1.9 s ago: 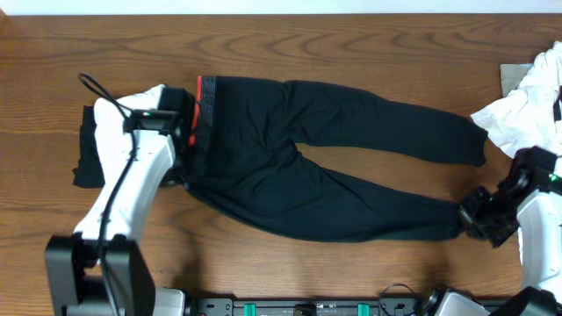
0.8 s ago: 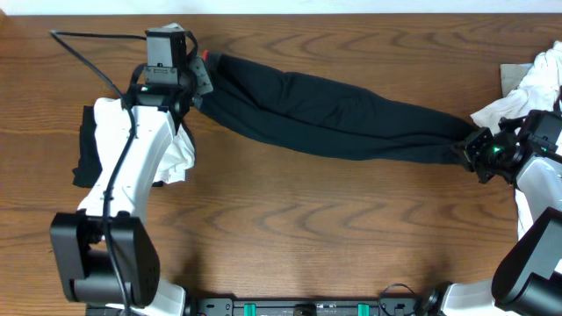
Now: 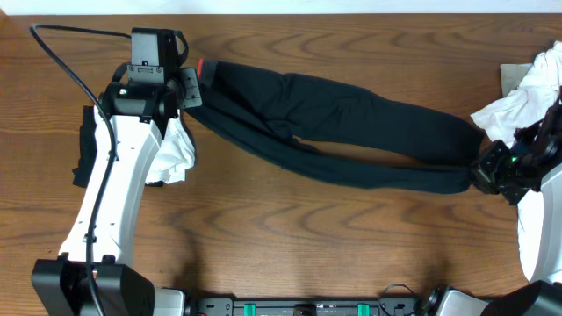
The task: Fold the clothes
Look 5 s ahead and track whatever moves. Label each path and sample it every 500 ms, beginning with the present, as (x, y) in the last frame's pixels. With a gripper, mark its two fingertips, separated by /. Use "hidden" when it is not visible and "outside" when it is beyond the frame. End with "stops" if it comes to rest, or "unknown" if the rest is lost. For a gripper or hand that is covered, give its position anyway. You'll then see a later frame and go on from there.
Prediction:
black leggings with red waistband: (330, 126) (328, 122) (328, 120) (327, 117) stops
robot's left gripper: (178, 85)/(179, 85) (186, 83)/(187, 83) (185, 76)/(186, 76) (197, 72)/(198, 72) (191, 69)/(192, 69) (188, 69)/(189, 69) (183, 73)/(194, 71) (178, 86)/(200, 83) (246, 118)/(254, 121) (275, 126)/(286, 137) (279, 121)/(286, 128)
robot's right gripper: (473, 174)/(473, 174) (446, 174)/(446, 174) (457, 158)/(457, 158) (441, 144)/(441, 144) (447, 143)/(447, 143) (462, 154)/(462, 154) (464, 152)/(474, 161) (473, 129)/(485, 138) (447, 128)/(461, 136) (451, 129)/(470, 140) (451, 129)/(470, 139)

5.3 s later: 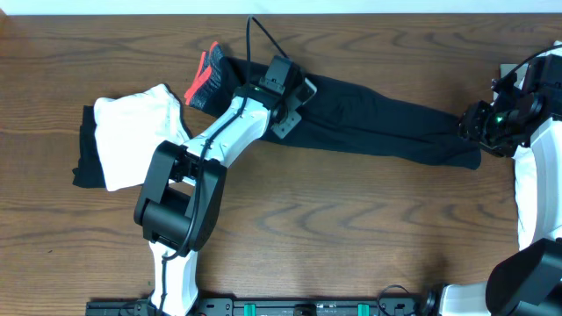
robot's left gripper: (282, 112)/(283, 113) (292, 70)/(298, 75) (268, 85)/(294, 106) (235, 117)/(251, 122) (223, 113)/(241, 117) (223, 113)/(241, 117) (220, 114)/(243, 119) (212, 101)/(245, 107) stops
robot's right gripper: (452, 128)/(471, 139) (452, 128)/(470, 139) (437, 128)/(453, 135) (351, 127)/(363, 125) (365, 125)/(371, 122) (400, 105)/(416, 102) (379, 119)/(399, 109) (383, 129)/(390, 126) (404, 108)/(426, 100) (421, 128)/(445, 122) (417, 132)/(441, 125)

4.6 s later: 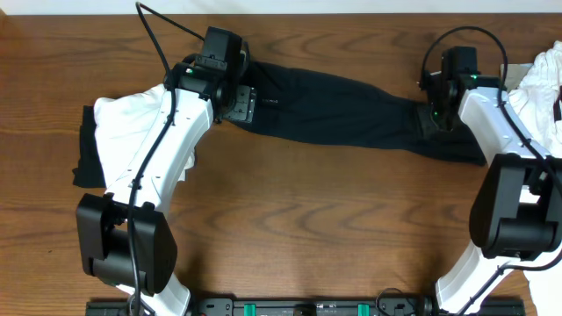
black leggings with red waistband: (328, 107) (328, 107) (328, 107) (336, 107) (340, 107) stops
robot's right gripper: (420, 128)/(445, 122) (417, 133)/(440, 127) (432, 137)/(437, 136) (439, 132)/(443, 132) (440, 119)/(442, 119) (446, 118)/(461, 118) (440, 131)/(459, 127) (442, 142)/(458, 139) (450, 134)/(450, 134) (471, 99)/(480, 99) (467, 127)/(488, 130)

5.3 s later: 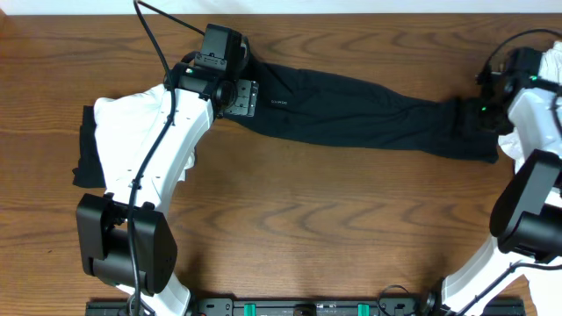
black leggings with red waistband: (343, 107) (343, 107) (343, 107) (343, 107) (343, 107) (343, 107) (344, 107) (346, 107) (361, 110) (366, 111) (353, 110)
robot's left gripper: (213, 93)/(247, 99) (213, 93)/(247, 99) (213, 93)/(247, 99) (213, 93)/(247, 99) (213, 93)/(247, 99) (212, 98)/(246, 105) (212, 98)/(246, 105) (211, 104)/(245, 111) (201, 90)/(238, 97) stops
robot's right gripper: (458, 122)/(481, 125) (477, 129)/(481, 129) (486, 116)/(486, 116) (496, 109)/(508, 113) (486, 133)/(504, 140) (475, 135)/(501, 159) (475, 124)/(490, 149) (480, 134)/(480, 135) (525, 118)/(525, 118) (533, 104)/(533, 104) (431, 61)/(431, 61)

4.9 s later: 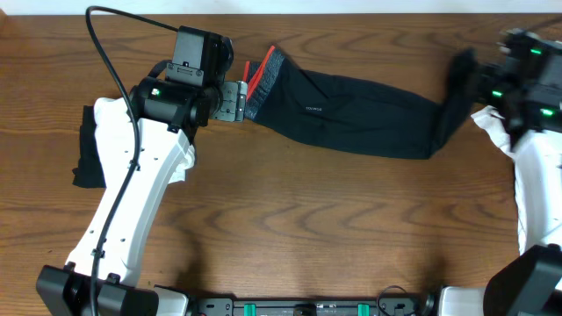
black leggings with red waistband: (356, 110) (344, 110) (337, 110) (335, 110) (331, 111) (315, 113) (300, 115) (285, 117) (274, 120) stops
robot's left gripper: (199, 91)/(237, 98) (199, 91)/(237, 97) (199, 90)/(237, 97) (198, 90)/(238, 98) (216, 85)/(252, 87) (236, 93)/(266, 94) (254, 110)/(255, 109) (201, 87)/(202, 87) (271, 100)/(273, 101) (298, 102)/(300, 103) (283, 92)/(313, 111)
robot's right gripper: (460, 66)/(460, 66) (347, 85)/(347, 85) (352, 92)/(381, 93) (414, 119)/(440, 132) (411, 121)/(439, 132) (425, 112)/(456, 120) (426, 115)/(458, 124) stops

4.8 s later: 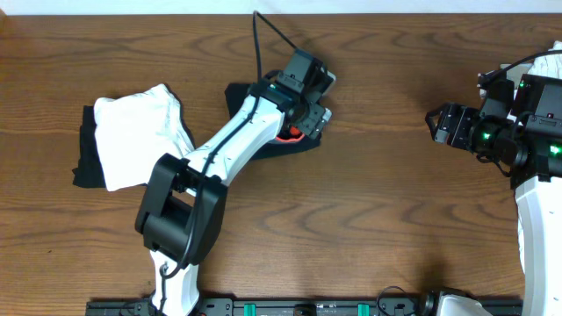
black leggings with red waistband: (276, 118) (278, 118) (278, 118) (281, 116) (280, 115) (280, 115) (282, 115) (271, 110) (217, 105) (138, 113) (133, 119)
robot's left gripper: (296, 103)/(320, 121) (245, 99)/(277, 110) (275, 110)/(277, 111) (324, 91)/(333, 97) (281, 95)/(312, 110) (222, 112)/(255, 107) (242, 121)/(263, 107) (255, 113)/(256, 112) (198, 86)/(200, 85) (104, 109)/(109, 107) (57, 145)/(91, 119)

